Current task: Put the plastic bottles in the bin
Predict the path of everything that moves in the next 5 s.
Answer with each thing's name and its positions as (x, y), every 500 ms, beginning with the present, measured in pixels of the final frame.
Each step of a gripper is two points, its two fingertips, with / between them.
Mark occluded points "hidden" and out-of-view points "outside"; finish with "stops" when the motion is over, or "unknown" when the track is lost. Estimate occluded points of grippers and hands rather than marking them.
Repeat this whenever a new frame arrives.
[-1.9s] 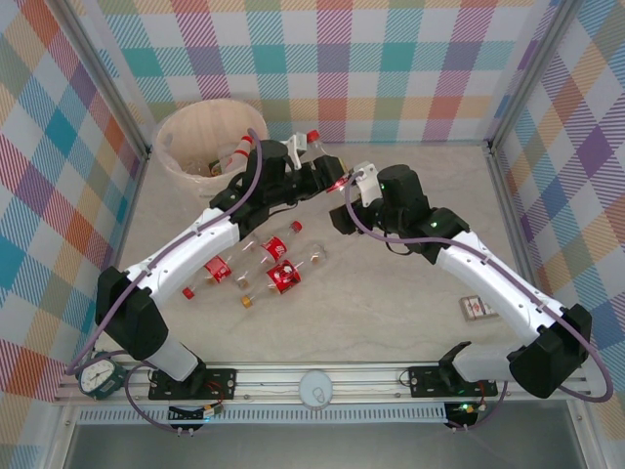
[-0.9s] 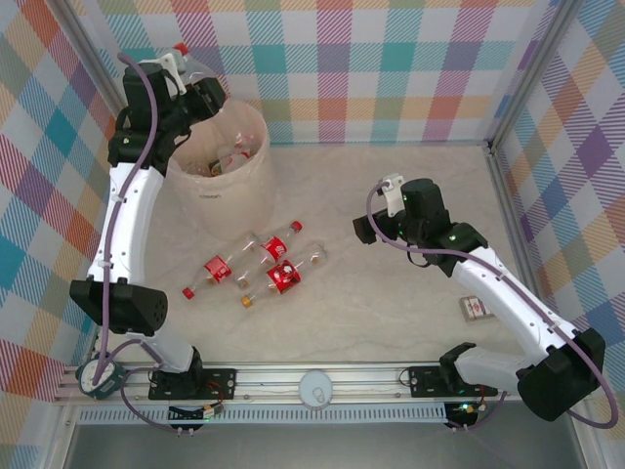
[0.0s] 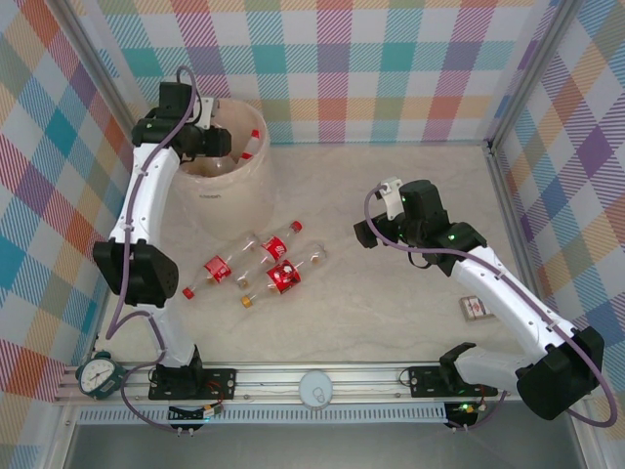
clear bottle with red cap: (213, 144) (224, 150) (245, 148) (252, 148) (259, 149) stops
clear bottle with yellow cap: (285, 275) (285, 275) (285, 275) (285, 275) (285, 275) (285, 275) (285, 275) (289, 276) (294, 278) (299, 280) (288, 195)
clear bottle with red cap: (243, 164) (244, 171) (265, 161) (269, 162) (273, 163) stops
beige bin with liner: (219, 169) (219, 169) (237, 164) (241, 164) (244, 164) stops
robot's left gripper: (207, 143)/(223, 145) (218, 154)/(232, 156) (246, 149)/(259, 151) (239, 146)/(268, 151) (185, 111)/(225, 120) (230, 236)/(260, 247) (271, 255)/(295, 269) (282, 264)/(305, 277) (289, 263)/(313, 276) (294, 270)/(312, 281) (319, 213)/(339, 225)
robot's right gripper: (361, 224)/(394, 208) (360, 225)/(393, 209) (361, 226)/(394, 210) (358, 228)/(390, 212) (355, 225)/(387, 209) (375, 201)/(412, 192) (391, 201)/(430, 196) (391, 206)/(430, 201) stops

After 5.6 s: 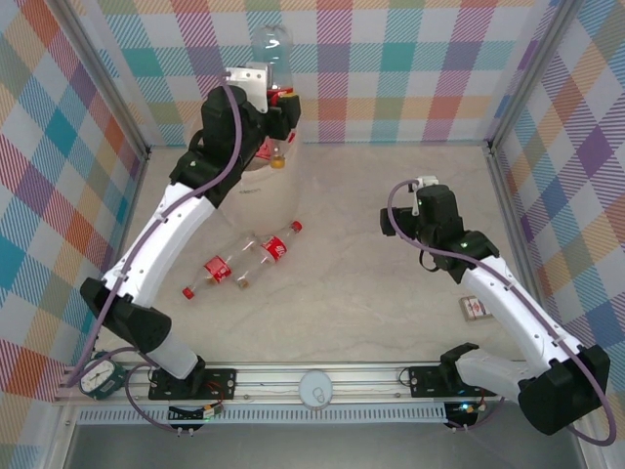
clear bottle with yellow cap: (275, 92) (242, 91) (239, 118) (239, 131) (238, 137) (238, 144) (246, 142) stops
beige bin with liner: (246, 164) (246, 164) (246, 164) (246, 164) (246, 164) (246, 164) (255, 161) stops
robot's left gripper: (264, 92)/(288, 96) (224, 89)/(247, 89) (232, 124)/(253, 127) (222, 123)/(257, 129) (224, 112)/(246, 113) (227, 132)/(241, 132) (237, 124)/(252, 124) (232, 121)/(264, 124) (179, 125)/(223, 129) (193, 237)/(228, 237) (247, 251)/(273, 254)
robot's right gripper: (390, 211)/(429, 208) (391, 211)/(429, 208) (389, 213)/(427, 208) (389, 213)/(427, 208) (388, 214)/(426, 209) (385, 218)/(422, 212) (381, 216)/(417, 210) (376, 214)/(411, 205) (373, 215)/(407, 204) (371, 215)/(406, 204) (376, 212)/(411, 202)

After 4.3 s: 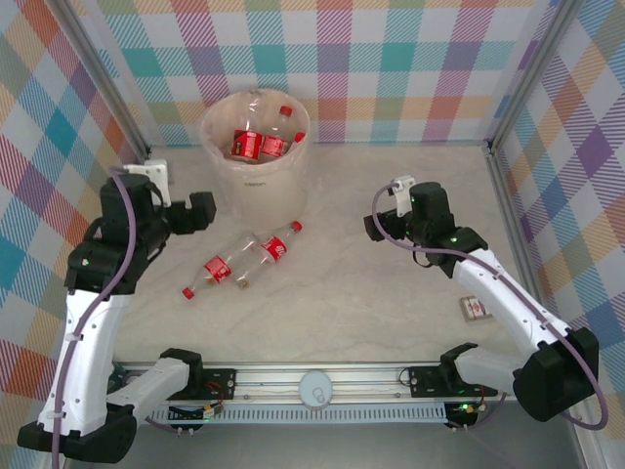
clear bottle with red cap: (268, 255) (268, 255) (268, 255) (283, 257) (292, 260) (299, 265) (280, 213) (255, 147) (237, 95) (245, 107) (256, 132)
robot's left gripper: (163, 201)/(205, 200) (236, 251)/(265, 254) (254, 249)/(281, 253) (275, 252)/(300, 261) (291, 239)/(316, 252) (298, 255)/(317, 267) (309, 224)/(327, 234) (287, 131)/(305, 137) (218, 77)/(237, 74) (236, 95)/(253, 95) (250, 126)/(266, 129)

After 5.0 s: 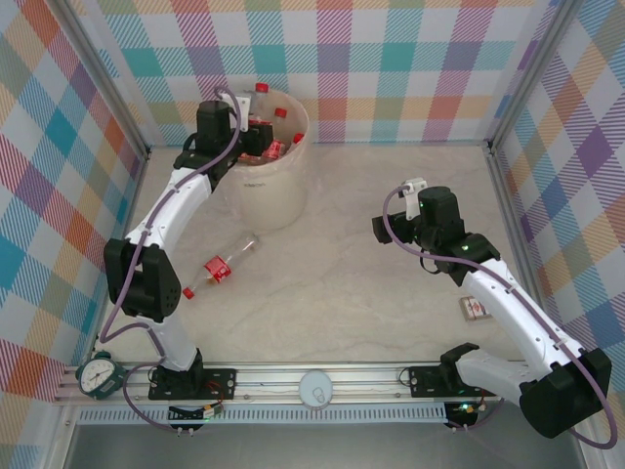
clear bottle with red cap: (256, 132) (263, 132) (268, 133) (270, 136) (276, 142) stops
clear bottle with red cap: (222, 265) (222, 265) (222, 265) (222, 265) (222, 265) (222, 265) (222, 265) (223, 265) (228, 265) (242, 266) (255, 270)
robot's left gripper: (250, 126)/(266, 129) (250, 128)/(280, 134) (248, 109)/(271, 110) (261, 118)/(273, 118) (265, 130)/(277, 131) (259, 116)/(285, 119) (177, 140)/(212, 138) (178, 255)/(209, 244) (203, 265)/(237, 257) (235, 265)/(266, 262) (234, 252)/(266, 258)

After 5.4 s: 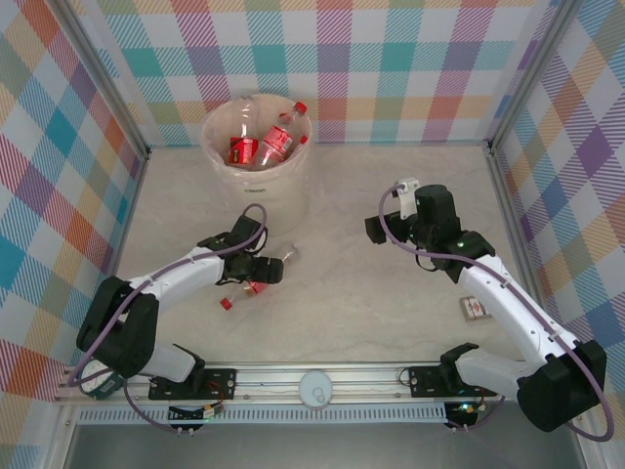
clear bottle with red cap: (261, 276) (267, 276) (271, 256) (286, 207) (300, 205) (308, 210) (309, 215) (294, 191) (268, 145) (243, 99) (217, 94)
robot's left gripper: (245, 267)/(273, 272) (257, 277)/(279, 282) (267, 249)/(285, 254) (284, 190)/(302, 198) (303, 204)/(318, 215) (310, 208)/(324, 220) (309, 191)/(332, 210) (320, 185)/(334, 197) (296, 146)/(313, 154) (220, 57)/(240, 59) (188, 57)/(207, 55)
robot's right gripper: (372, 219)/(406, 208) (368, 221)/(400, 214) (353, 228)/(379, 229) (344, 192)/(366, 191) (328, 169)/(346, 170) (320, 168)/(332, 171) (320, 172)/(330, 175) (320, 176)/(331, 180) (332, 143)/(354, 142) (341, 165)/(363, 166) (345, 171)/(368, 170)

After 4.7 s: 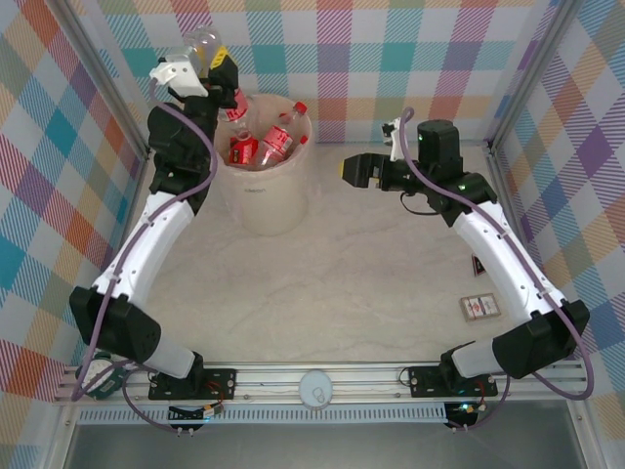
clear bottle with yellow cap: (244, 145) (244, 145) (247, 145) (253, 146) (257, 148) (257, 148) (257, 148) (261, 148) hidden hidden hidden
clear bottle with red cap: (276, 142) (276, 142) (279, 143) (285, 146) (288, 149) (288, 149) (289, 148) (291, 146) (293, 143) stops
clear bottle with red cap: (223, 86) (213, 99) (214, 126) (224, 134) (229, 139) (229, 138) (232, 138) (247, 141) (254, 141) stops
robot's left gripper: (198, 49)/(218, 48) (188, 59)/(207, 58) (202, 98)/(218, 97) (209, 108)/(226, 107) (220, 109)/(255, 111) (205, 90)/(238, 88) (217, 88)/(238, 84) (248, 92)/(270, 95) (249, 113)/(275, 117) (234, 119)/(269, 122) (198, 113)/(237, 111)
robot's right gripper: (342, 167)/(365, 167) (346, 176)/(369, 175) (346, 180)/(370, 178) (345, 180)/(368, 178) (343, 181)/(364, 180) (342, 181)/(364, 181) (342, 182)/(364, 182) (341, 182)/(362, 183) (338, 184)/(360, 184) (337, 179)/(358, 179) (340, 172)/(364, 171)

